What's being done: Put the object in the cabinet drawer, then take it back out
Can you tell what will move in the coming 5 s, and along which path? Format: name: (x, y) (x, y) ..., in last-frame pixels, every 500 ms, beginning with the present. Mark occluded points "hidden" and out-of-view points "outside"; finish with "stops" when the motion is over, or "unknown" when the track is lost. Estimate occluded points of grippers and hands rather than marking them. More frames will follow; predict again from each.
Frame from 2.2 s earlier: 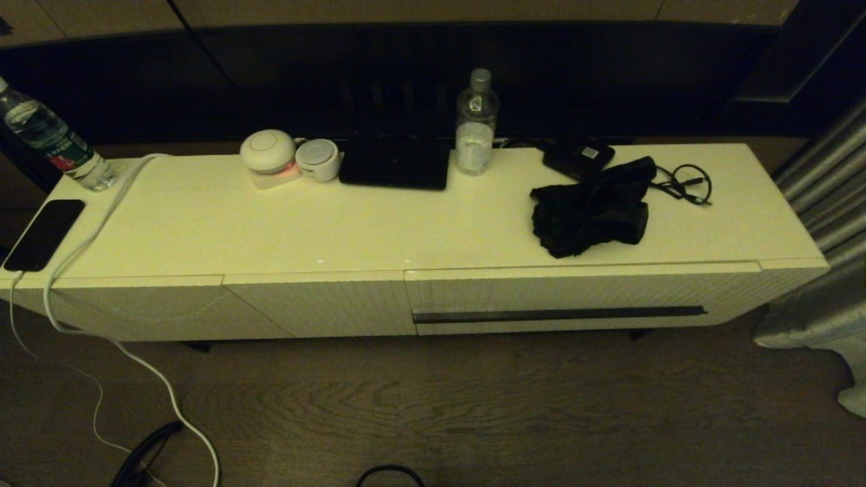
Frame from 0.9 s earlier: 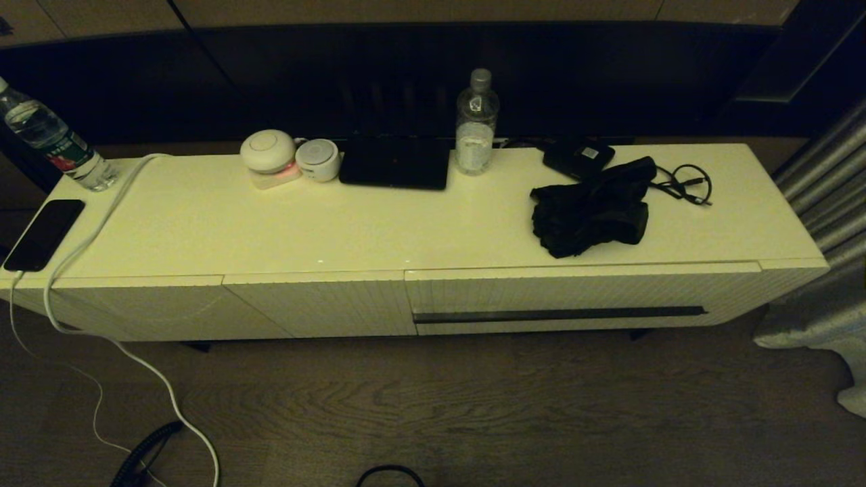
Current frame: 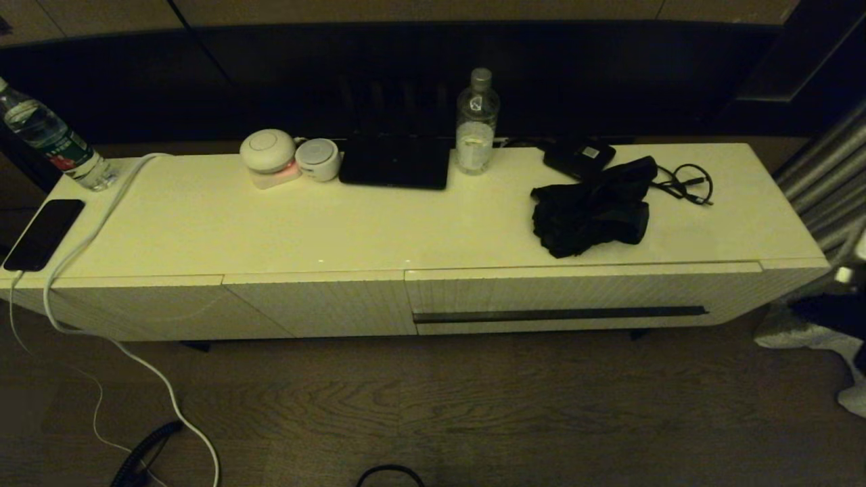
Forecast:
robot's right gripper: (820, 310) (676, 317) (624, 353) (606, 355) (605, 372) (605, 359) (596, 344) (587, 330) (581, 328) (579, 332) (584, 350)

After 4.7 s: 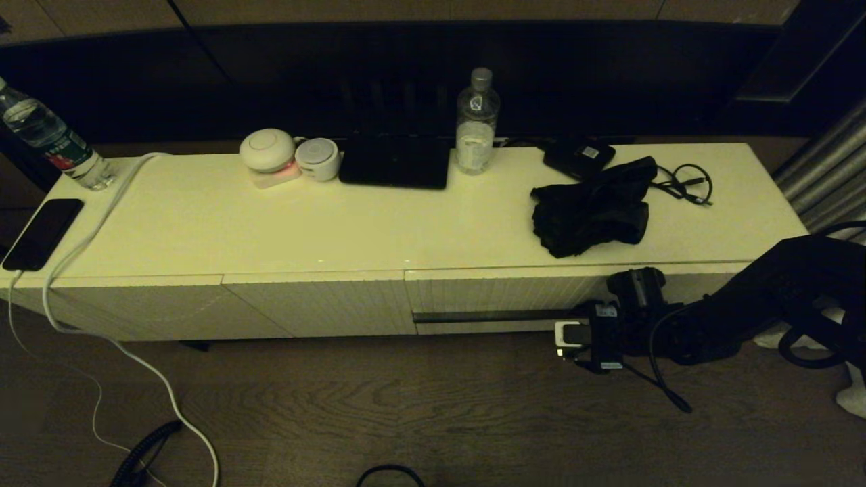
white cabinet drawer with dark handle: (576, 291) (578, 296) (582, 304) (585, 312) stops
robot's right gripper: (580, 336) (584, 356) (592, 382) (598, 396) (622, 383) (690, 396) (701, 352) (637, 317) (606, 307) (604, 301) (612, 324)

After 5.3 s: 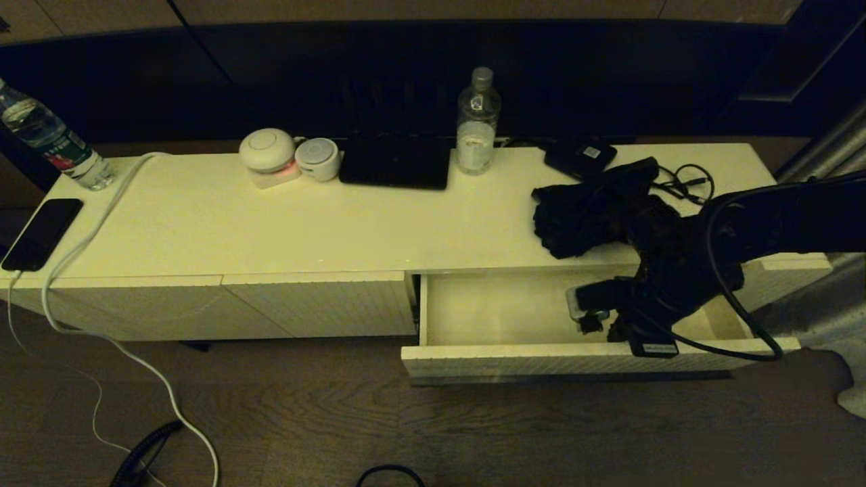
white cabinet drawer with dark handle: (589, 322) (592, 332) (595, 341) stops
robot's right gripper: (617, 343) (628, 365) (639, 386) (642, 397) (663, 367) (724, 265) (667, 212) (640, 206) (619, 199) (598, 203) (589, 208)

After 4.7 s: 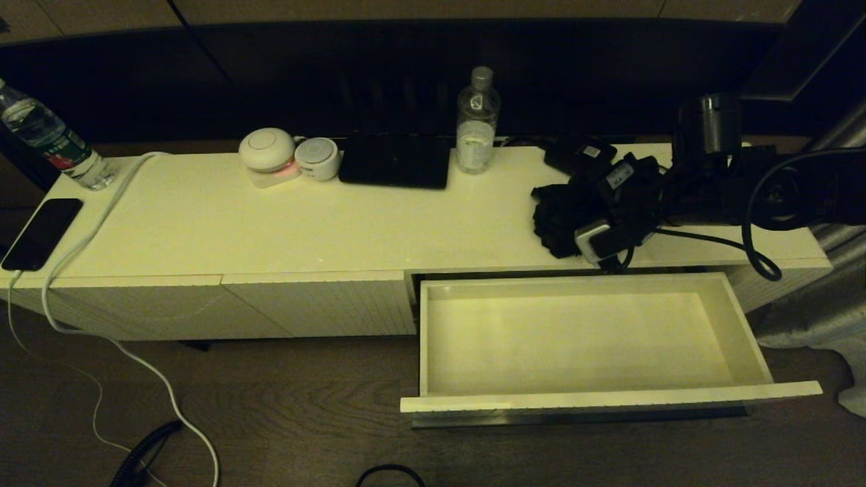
black folded umbrella: (593, 208) (593, 208) (591, 207) (592, 206) (596, 202) (604, 192) (604, 196) (613, 209) (614, 260) (603, 289) (622, 316)
robot's right gripper: (592, 203) (586, 209) (581, 207) (585, 209) (591, 206) (611, 181) (622, 163) (637, 157) (633, 240) (613, 272) (633, 296)

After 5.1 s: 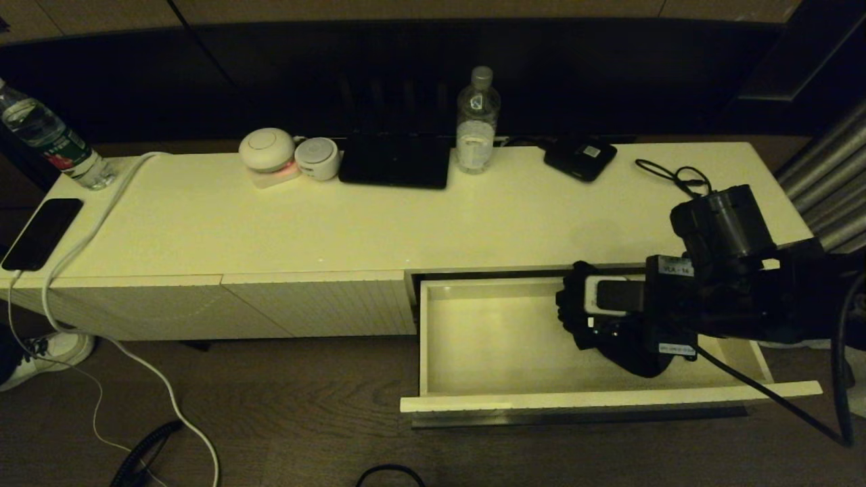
black folded umbrella: (625, 319) (617, 333) (598, 331) (594, 336) (593, 337) (593, 337) (593, 337) (593, 337) (593, 337) (591, 330) (588, 320)
robot's right gripper: (633, 301) (619, 312) (591, 310) (590, 300) (639, 289) (702, 382) (692, 453) (636, 446) (612, 432) (608, 409) (602, 391)

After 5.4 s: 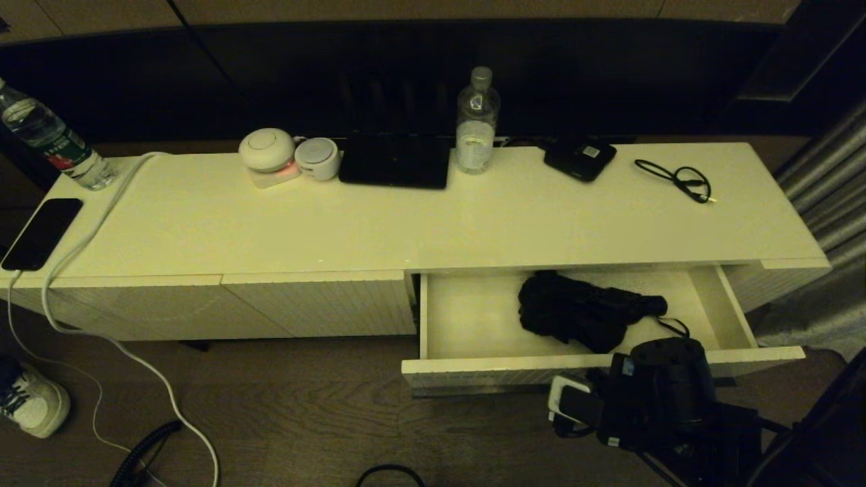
black folded umbrella: (586, 311) (583, 298) (581, 289) (579, 282) (575, 266) (571, 255) hidden hidden hidden hidden hidden
white cabinet drawer with dark handle: (590, 327) (587, 318) (586, 313) (584, 309) (580, 301) (578, 295) stops
robot's right gripper: (592, 376) (583, 359) (578, 346) (575, 336) (569, 316) (563, 302) (559, 281) (586, 309) (645, 345) (729, 473) outside

